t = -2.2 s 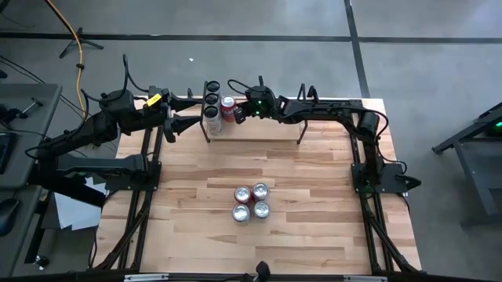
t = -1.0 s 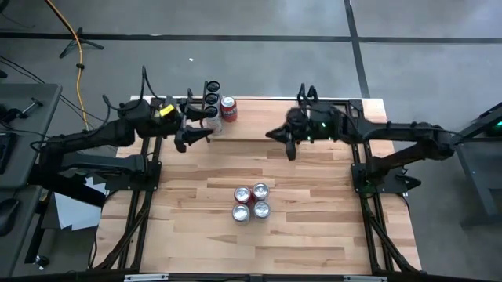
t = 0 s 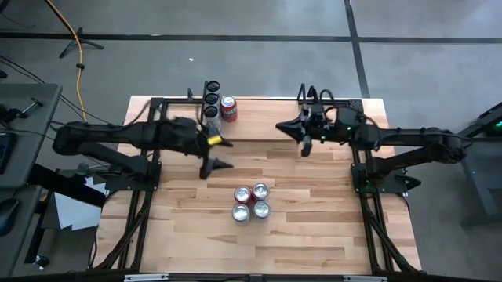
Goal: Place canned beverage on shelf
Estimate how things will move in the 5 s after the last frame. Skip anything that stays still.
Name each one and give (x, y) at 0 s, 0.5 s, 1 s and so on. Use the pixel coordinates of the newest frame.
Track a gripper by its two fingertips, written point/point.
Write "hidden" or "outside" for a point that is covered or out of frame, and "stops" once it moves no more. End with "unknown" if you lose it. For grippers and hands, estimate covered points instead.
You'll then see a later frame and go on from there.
red soda can: (242, 196) (242, 196) hidden (242, 196) (242, 196) (242, 196) (242, 196) (243, 194) (243, 185) (244, 143) (241, 124)
robot's left gripper: (233, 148)/(233, 165) (249, 183)/(253, 199) (244, 185)/(249, 201) (241, 187)/(249, 201) (242, 185)/(250, 199) (239, 181)/(247, 195) (238, 183)/(245, 197) (238, 180)/(245, 194) (238, 183)/(243, 193) (235, 132)/(242, 141) (231, 114)/(239, 120)
robot's right gripper: (276, 125)/(276, 125) (290, 130)/(290, 130) (291, 132)/(291, 132) (291, 133)/(291, 133) (291, 132)/(291, 132) (288, 134)/(288, 134) (284, 136)/(284, 136) (284, 132)/(284, 132) (284, 130)/(284, 130) (284, 127)/(284, 127) (284, 126)/(284, 126)

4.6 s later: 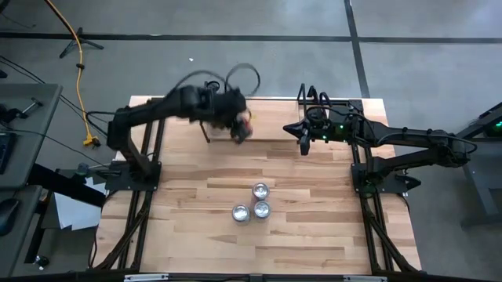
robot's left gripper: (234, 119)/(242, 128) (234, 114)/(243, 121) (238, 118)/(246, 124) (238, 115)/(248, 122) (239, 115)/(249, 122) (240, 114)/(251, 122) (240, 111)/(254, 122) (238, 96)/(252, 111) (205, 108)/(215, 121) (184, 97)/(193, 113) (186, 97)/(196, 114)
robot's right gripper: (283, 127)/(284, 127) (284, 125)/(284, 125) (284, 124)/(284, 124) (284, 124)/(284, 124) (284, 124)/(284, 124) (285, 124)/(285, 124) (285, 124)/(285, 124) (284, 124)/(284, 124) (262, 131)/(265, 124) (247, 138)/(257, 123) (248, 142)/(258, 128)

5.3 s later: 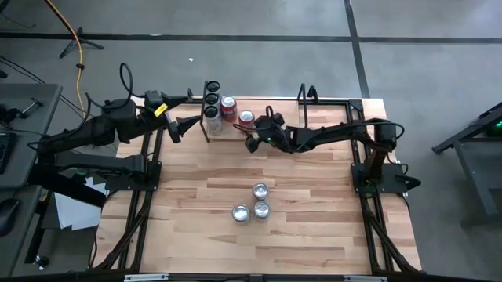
robot's right gripper: (245, 132)/(258, 121) (241, 127)/(255, 117) (242, 122)/(256, 114) (243, 123)/(252, 115) (244, 127)/(247, 116) (243, 129)/(245, 116) (243, 129)/(246, 116) (243, 130)/(245, 117) (243, 130)/(246, 117) (245, 128)/(251, 113) (256, 125)/(262, 109)

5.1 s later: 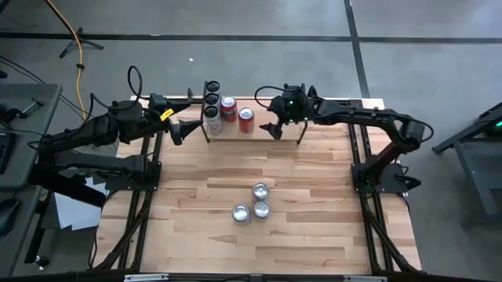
red soda can: (246, 121) (246, 121) (246, 121) (246, 119) (244, 117) (244, 120) (250, 132) (243, 128) (235, 125) stops
robot's right gripper: (260, 127)/(266, 112) (246, 144)/(258, 132) (235, 131)/(254, 124) (234, 126)/(252, 122) (234, 117)/(252, 114) (238, 121)/(250, 117) (246, 133)/(256, 124) (242, 130)/(248, 120) (235, 131)/(239, 120) (231, 131)/(234, 118) (231, 131)/(234, 118)

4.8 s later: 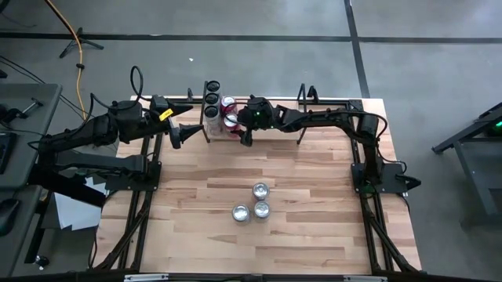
robot's right gripper: (232, 130)/(234, 118) (231, 132)/(234, 118) (231, 132)/(235, 114) (244, 128)/(248, 110) (255, 132)/(265, 120) (232, 140)/(247, 127) (228, 131)/(245, 123) (225, 126)/(242, 118) (225, 125)/(240, 116) (227, 124)/(238, 117) (229, 124)/(236, 114)

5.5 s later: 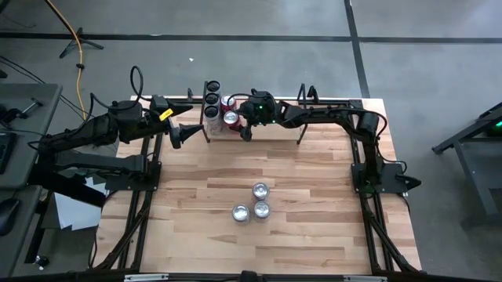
robot's right gripper: (230, 127)/(233, 114) (229, 128)/(233, 114) (230, 128)/(233, 114) (230, 129)/(234, 114) (233, 125)/(238, 109) (250, 118)/(257, 104) (249, 130)/(254, 120) (246, 124)/(246, 124) (243, 123)/(243, 123) (238, 123)/(238, 123) (255, 131)/(255, 131)

